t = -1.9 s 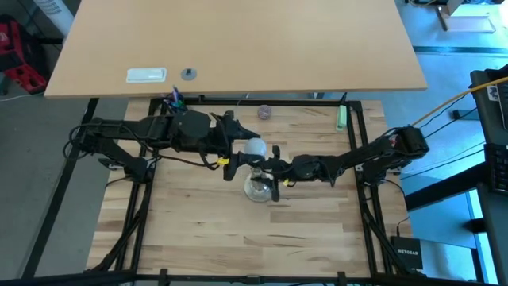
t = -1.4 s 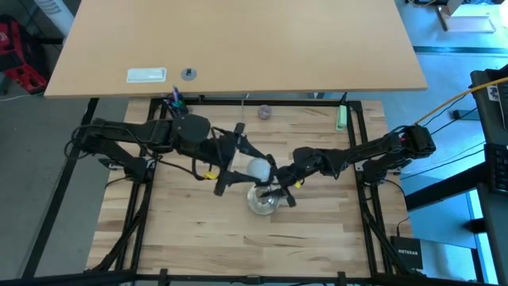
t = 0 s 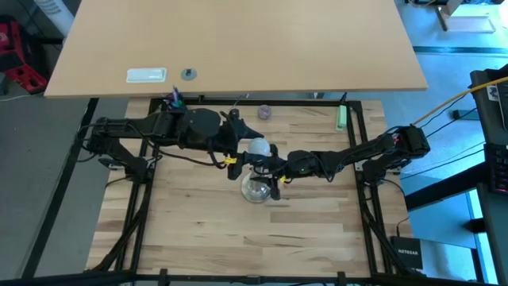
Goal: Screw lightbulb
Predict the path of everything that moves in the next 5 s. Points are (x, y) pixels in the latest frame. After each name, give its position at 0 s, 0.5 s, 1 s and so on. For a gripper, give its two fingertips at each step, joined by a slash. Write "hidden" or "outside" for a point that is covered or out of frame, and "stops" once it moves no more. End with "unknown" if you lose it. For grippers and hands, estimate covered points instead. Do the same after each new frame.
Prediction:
robot's left gripper: (264, 139)/(266, 156) (264, 141)/(266, 158) (264, 141)/(266, 158) (264, 141)/(266, 159) (258, 136)/(260, 157) (248, 139)/(253, 159) (251, 138)/(255, 157) (257, 140)/(260, 160) (259, 143)/(261, 156) stops
robot's right gripper: (250, 177)/(250, 169) (269, 176)/(268, 155) (260, 166)/(259, 143) (254, 160)/(254, 150) (254, 160)/(254, 150) (254, 160)/(254, 150) (254, 158)/(254, 149) (250, 160)/(250, 150) (250, 161)/(250, 151) (258, 166)/(257, 148) (269, 167)/(269, 150)

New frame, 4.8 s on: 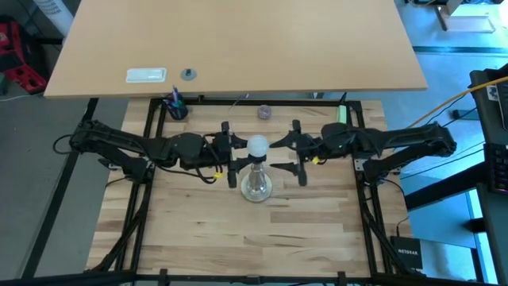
white light bulb: (258, 147) (258, 145) (257, 143) (257, 142) (257, 145) (255, 159) (256, 159) (257, 153) stops
silver lamp base with socket: (256, 176) (256, 176) (256, 175) (256, 174) (256, 176) (258, 188) (257, 183) (256, 175) stops
robot's left gripper: (259, 144)/(261, 154) (257, 141)/(260, 151) (257, 140)/(260, 151) (257, 140)/(260, 151) (258, 141)/(260, 151) (261, 161)/(260, 172) (261, 160)/(260, 169) (259, 153)/(259, 163) stops
robot's right gripper: (270, 165)/(269, 147) (266, 174)/(266, 159) (254, 178)/(255, 163) (252, 170)/(253, 162) (252, 173)/(253, 165) (257, 194)/(254, 186) (255, 183)/(253, 174) (262, 181)/(261, 163) (269, 159)/(269, 142) (263, 158)/(263, 157) (262, 157)/(262, 157)

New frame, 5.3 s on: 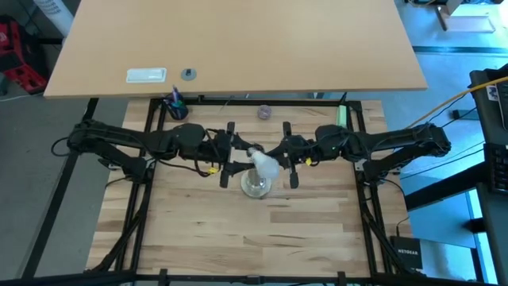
white light bulb: (264, 164) (252, 199) (220, 198) hidden hidden (225, 152) (229, 154) stops
robot's left gripper: (259, 149)/(258, 163) (239, 142)/(239, 153) (216, 169)/(217, 177) (194, 185)/(197, 192) (203, 170)/(208, 175) (222, 160)/(228, 162) (225, 164)/(231, 167) (226, 151)/(231, 155) (227, 148)/(231, 150) (221, 154)/(233, 158) (223, 150)/(236, 154)
robot's right gripper: (260, 157)/(260, 157) (283, 150)/(283, 150) (292, 182)/(292, 182) (288, 189)/(288, 189) stops

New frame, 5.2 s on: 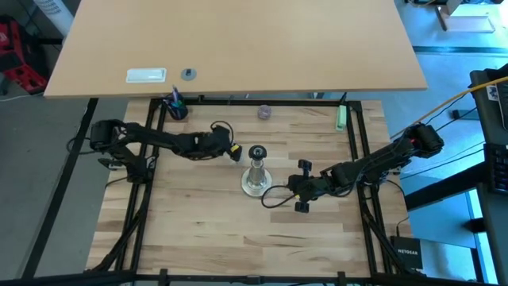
white light bulb: (229, 156) (217, 170) hidden (215, 196) (216, 194) (219, 190) (222, 185) (224, 183) (227, 181) (230, 179) (233, 177)
robot's left gripper: (229, 140)/(240, 147) (223, 157)/(235, 165) (225, 178)/(231, 192) (218, 178)/(225, 192) (201, 191)/(208, 207) (199, 166)/(207, 180) (198, 185)/(211, 195) (192, 172)/(207, 179) (204, 182)/(217, 190) (212, 162)/(225, 170) (226, 183)/(239, 188)

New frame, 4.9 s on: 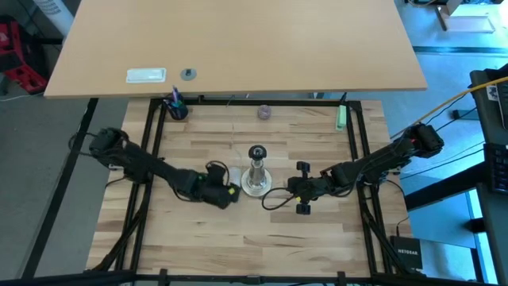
white light bulb: (234, 177) (231, 177) (228, 177) (232, 180) (235, 184) (241, 185) (247, 184) (247, 184) (249, 184) (270, 164) (286, 144)
robot's left gripper: (224, 180)/(238, 186) (225, 177)/(239, 182) (219, 173)/(232, 180) (223, 171)/(231, 175) (229, 180)/(234, 185) (246, 187)/(247, 196) (251, 184)/(252, 193) (252, 183)/(252, 192) (252, 184)/(253, 194) (246, 179)/(246, 196) (243, 153)/(248, 168)
robot's right gripper: (287, 189)/(287, 189) (284, 192)/(284, 192) (285, 192)/(285, 192) (285, 192)/(285, 192) (291, 191)/(291, 191) (273, 191)/(273, 190) (259, 193)/(258, 184) (245, 192)/(243, 170) (237, 197)/(235, 180) (252, 187)/(250, 172) (278, 148)/(279, 133)

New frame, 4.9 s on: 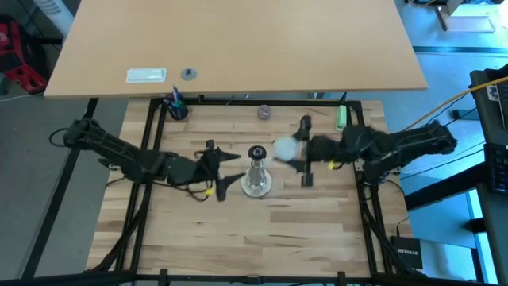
white light bulb: (286, 149) (281, 138) (267, 145) (259, 148) (257, 152) (258, 154) (260, 150) (257, 148) (251, 150) stops
robot's left gripper: (241, 156)/(246, 172) (258, 152)/(261, 167) (261, 162)/(261, 166) (261, 172)/(260, 175) (261, 172)/(260, 175) (261, 172)/(260, 175) (261, 171)/(260, 174) (261, 166)/(261, 170) stops
robot's right gripper: (273, 157)/(274, 142) (273, 148)/(271, 135) (260, 154)/(258, 142) (254, 161)/(248, 150) (255, 166)/(248, 157) (257, 170)/(250, 161) (256, 166)/(249, 157) (251, 163)/(246, 154) stops

